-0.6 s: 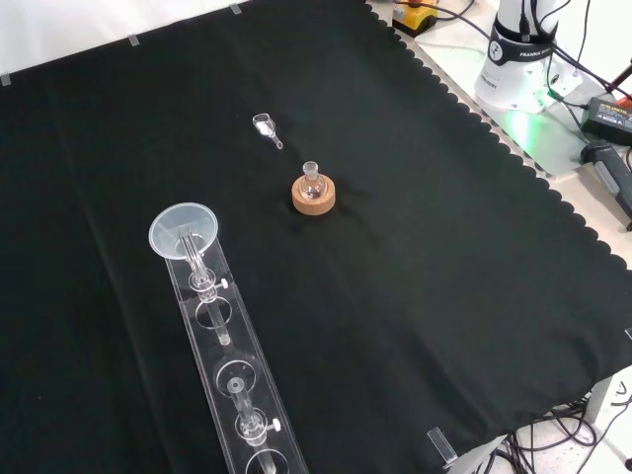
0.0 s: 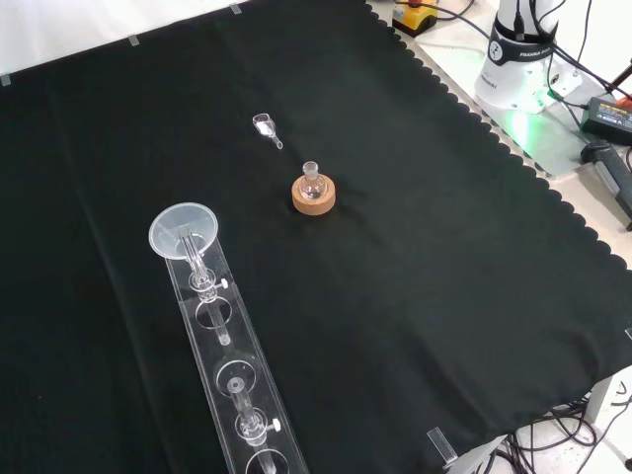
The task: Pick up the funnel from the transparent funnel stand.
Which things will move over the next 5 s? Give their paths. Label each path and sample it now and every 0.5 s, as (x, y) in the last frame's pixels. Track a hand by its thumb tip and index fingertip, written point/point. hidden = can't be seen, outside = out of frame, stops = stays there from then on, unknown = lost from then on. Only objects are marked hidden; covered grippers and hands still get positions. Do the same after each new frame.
five-fingered robot hand: outside outside outside outside (251, 80)/(138, 39) (248, 114)/(137, 79) (243, 172)/(135, 146) (238, 229)/(133, 214) (232, 246)/(130, 235) (226, 245)/(124, 235) (228, 263)/(123, 252)

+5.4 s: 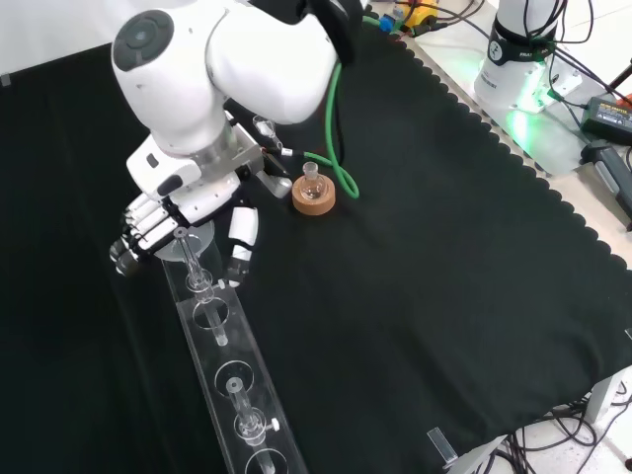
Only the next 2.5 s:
translucent plastic funnel: (184, 238) (195, 232) (209, 223) (227, 209) (229, 170) (221, 108)
transparent acrylic funnel stand: (233, 366) (232, 364) (216, 363) (187, 357) (187, 353) (187, 351)
glass stopcock tube: (202, 289) (210, 284) (216, 277) (218, 268) (217, 264) (216, 262)
glass stopcock tube: (253, 432) (242, 431) (204, 431) (156, 411) (155, 406) (156, 403)
five-fingered robot hand: (232, 283)/(125, 271) (238, 284)/(134, 268) (244, 263)/(157, 245) (247, 254)/(177, 228) (241, 212)/(176, 183) (232, 147)/(164, 118)

